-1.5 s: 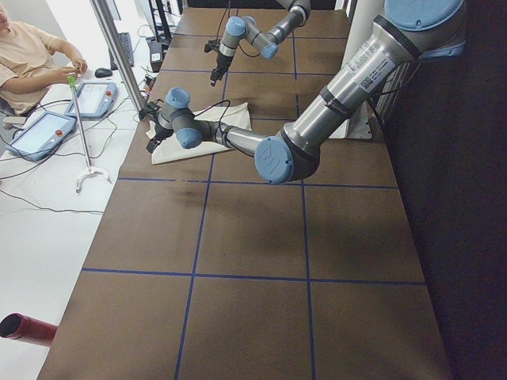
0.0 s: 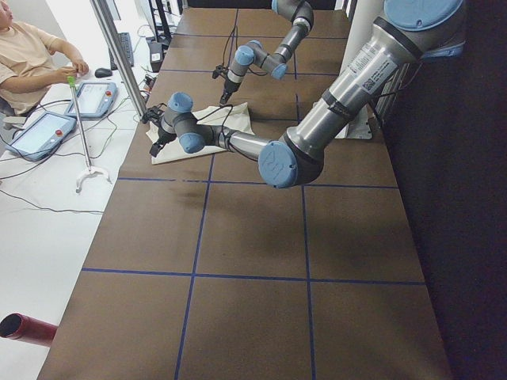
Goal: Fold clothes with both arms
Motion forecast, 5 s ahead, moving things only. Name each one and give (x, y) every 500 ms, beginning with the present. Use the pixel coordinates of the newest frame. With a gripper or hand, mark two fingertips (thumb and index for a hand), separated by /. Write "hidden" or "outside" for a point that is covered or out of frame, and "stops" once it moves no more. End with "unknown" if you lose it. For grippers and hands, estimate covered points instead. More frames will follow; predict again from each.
cream shirt: (201, 133) (201, 133) (201, 133) (204, 131) (213, 126) (219, 124) (225, 121) stops
robot's left gripper: (155, 156)/(167, 144) (155, 158)/(168, 146) (155, 158)/(168, 146) (155, 158)/(168, 145) (156, 158)/(168, 145) (157, 156)/(170, 143) (161, 154)/(172, 141) (161, 154)/(173, 141) (163, 153)/(175, 140) stops
robot's right gripper: (222, 108)/(225, 104) (224, 110)/(226, 106) (225, 108)/(225, 108) (227, 107)/(227, 107) (244, 105)/(244, 105) (256, 97)/(256, 97) (259, 98)/(259, 93) (272, 105)/(268, 95) (276, 106)/(270, 94) (276, 106)/(271, 97) (275, 104)/(273, 100)

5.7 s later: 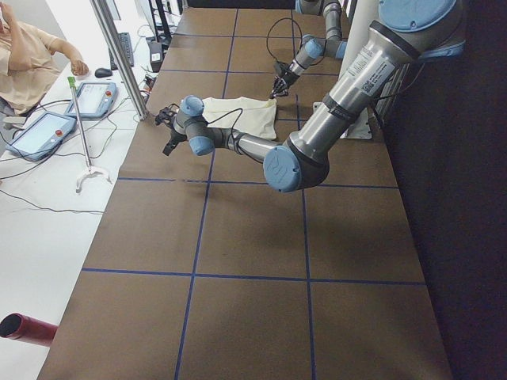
robot's right gripper: (271, 99)/(271, 99) (275, 89)/(275, 88) (278, 90)/(278, 87) (266, 90)/(266, 80) (250, 96)/(248, 84) (247, 102)/(245, 89) (245, 99)/(243, 86) (238, 88)/(235, 75) (231, 80)/(229, 67) (221, 85)/(220, 72) (207, 98)/(209, 84)

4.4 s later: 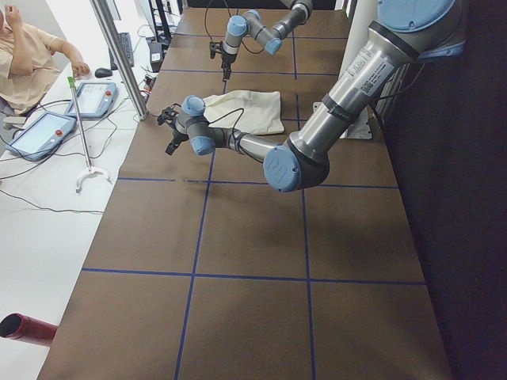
hand on the left: (9, 13)/(9, 6) (9, 14)/(9, 7) (9, 16)/(10, 9) (11, 18)/(12, 11) (13, 20)/(14, 13) (12, 20)/(12, 13) (9, 20)/(7, 13) (5, 19)/(1, 13) (5, 20)/(1, 15) (30, 39)/(30, 38) (72, 70)/(76, 74)
robot's left gripper: (170, 154)/(181, 141) (171, 154)/(181, 141) (173, 156)/(183, 143) (173, 157)/(184, 144) (175, 158)/(185, 144) (175, 158)/(185, 144) (175, 156)/(186, 142) (180, 150)/(190, 136) (212, 136)/(219, 119) (253, 131)/(255, 113) (277, 133)/(276, 123)
robot's right gripper: (225, 82)/(223, 69) (210, 95)/(211, 82) (202, 106)/(206, 92) (203, 112)/(206, 97) (205, 109)/(207, 94) (202, 101)/(203, 85) (193, 84)/(194, 69) (194, 83)/(194, 69) (216, 81)/(218, 72) (246, 74)/(251, 69) (255, 68)/(261, 67)

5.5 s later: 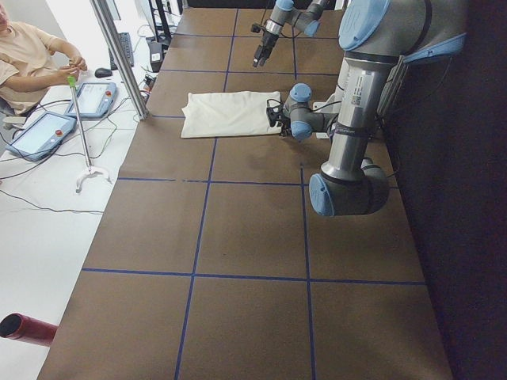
robot's left gripper: (281, 135)/(278, 127) (283, 134)/(280, 126) (281, 133)/(278, 126) (280, 129)/(279, 127) (279, 125)/(279, 125) stops
robot's right gripper: (254, 67)/(261, 67) (254, 68)/(260, 67) (254, 68)/(260, 67) (255, 69)/(261, 68) (261, 78)/(268, 78) (271, 89)/(280, 88) (273, 99)/(283, 98) (272, 101)/(283, 100) (271, 103)/(281, 102) (269, 103)/(279, 102) (269, 103)/(274, 103)

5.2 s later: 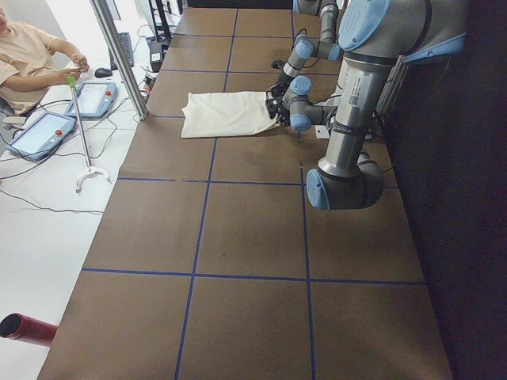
cream shirt: (232, 113) (243, 112) (254, 110) (258, 110) (255, 110) (253, 112) stops
robot's left gripper: (277, 122)/(277, 121) (279, 112)/(279, 112) (292, 91)/(292, 90) (282, 90)/(281, 90) (251, 95)/(251, 95) (233, 110)/(233, 110) (230, 119)/(230, 118) (231, 120)/(231, 112) (227, 121)/(233, 107) stops
robot's right gripper: (271, 102)/(272, 102) (274, 94)/(274, 94) (294, 72)/(295, 72) (284, 74)/(284, 74) (260, 82)/(260, 82) (250, 91)/(250, 91) (248, 96)/(248, 96) (244, 97)/(250, 95) (249, 98)/(256, 92) (250, 107)/(254, 97) (239, 106)/(243, 95)

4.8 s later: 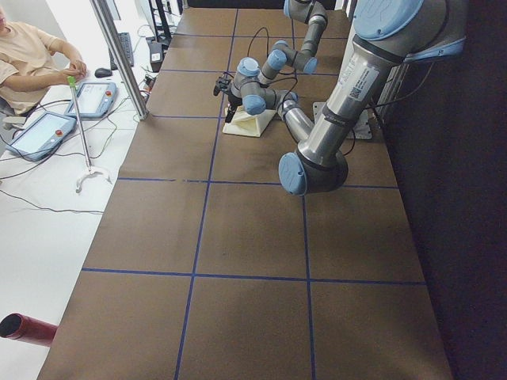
robot's left gripper: (227, 122)/(232, 108) (227, 122)/(233, 108) (230, 123)/(237, 108) (238, 120)/(253, 110) (244, 129)/(261, 123) (252, 130)/(270, 125) (253, 122)/(271, 118) (254, 121)/(270, 117) (256, 121)/(269, 118) (262, 121)/(264, 120) (263, 122)/(263, 122)
robot's right gripper: (247, 109)/(251, 98) (226, 98)/(231, 87) (214, 87)/(220, 78) (213, 85)/(219, 76) stops

